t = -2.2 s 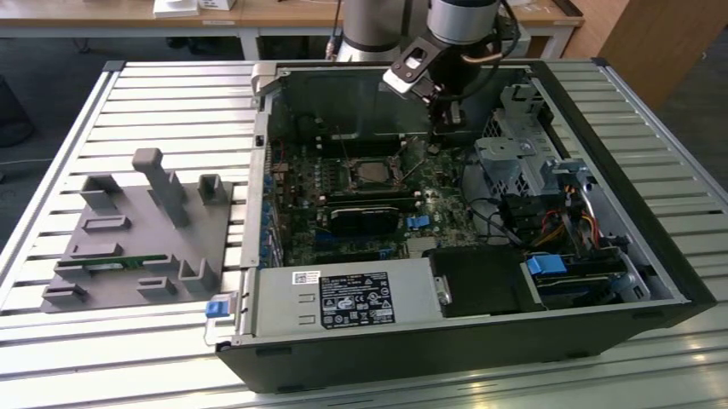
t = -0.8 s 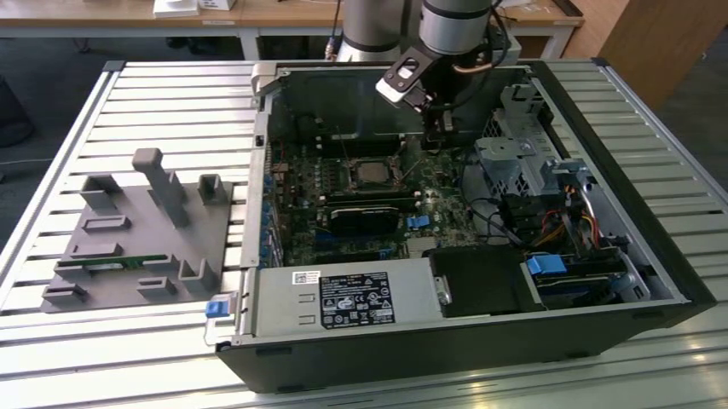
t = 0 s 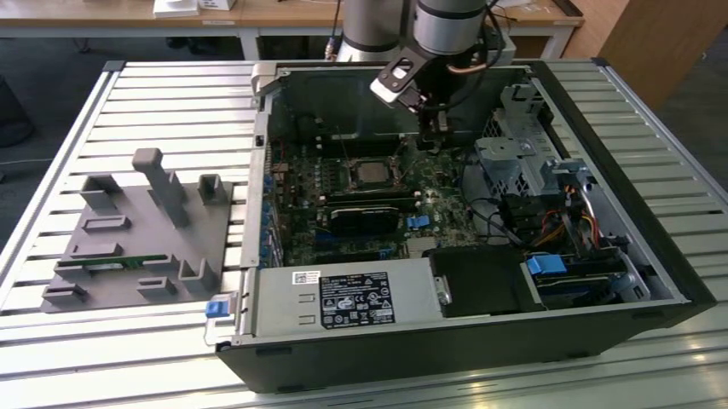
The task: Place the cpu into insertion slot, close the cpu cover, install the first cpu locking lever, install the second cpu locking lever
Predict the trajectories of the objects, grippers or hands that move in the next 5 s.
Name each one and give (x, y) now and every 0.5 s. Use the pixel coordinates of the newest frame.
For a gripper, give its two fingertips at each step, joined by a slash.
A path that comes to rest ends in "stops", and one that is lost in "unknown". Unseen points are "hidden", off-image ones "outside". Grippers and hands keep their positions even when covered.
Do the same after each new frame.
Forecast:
gripper: (423, 155)/(423, 154) (421, 155)/(421, 154) (418, 155)/(418, 154) (417, 155)/(417, 154) (416, 155)/(416, 154) (415, 155)/(415, 154) (413, 155)/(413, 155) (410, 155)/(410, 155) stops

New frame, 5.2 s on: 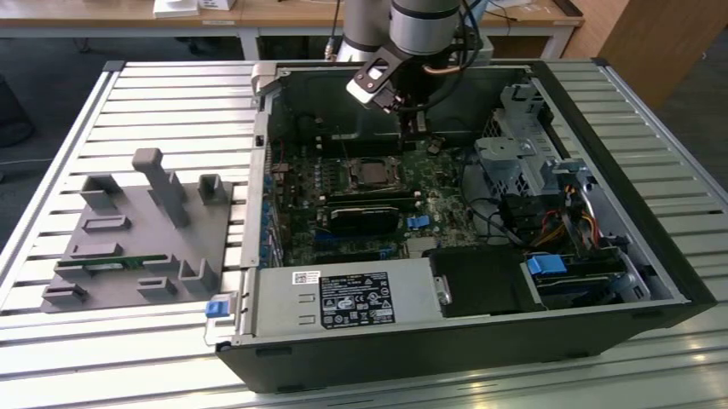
metal cpu locking lever: (399, 165) (399, 165) (398, 165) (397, 165) (396, 165) (394, 166) (392, 166) (390, 167) (387, 168) (385, 170) (383, 172)
gripper: (406, 156)/(406, 155) (405, 156)/(405, 155) (404, 156)/(404, 156) (403, 157)/(403, 156) (401, 158)/(401, 157) (397, 158)/(397, 158) (391, 160)/(391, 160) (387, 165)/(387, 164) (382, 169)/(382, 169) (377, 172)/(377, 171) (371, 173)/(371, 173)

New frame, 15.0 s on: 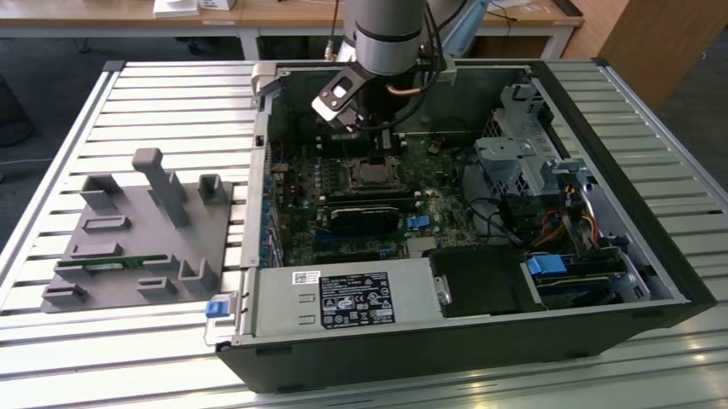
gripper: (376, 169)/(376, 168) (377, 166)/(376, 165) (377, 162)/(377, 161) (377, 158)/(377, 157) stops

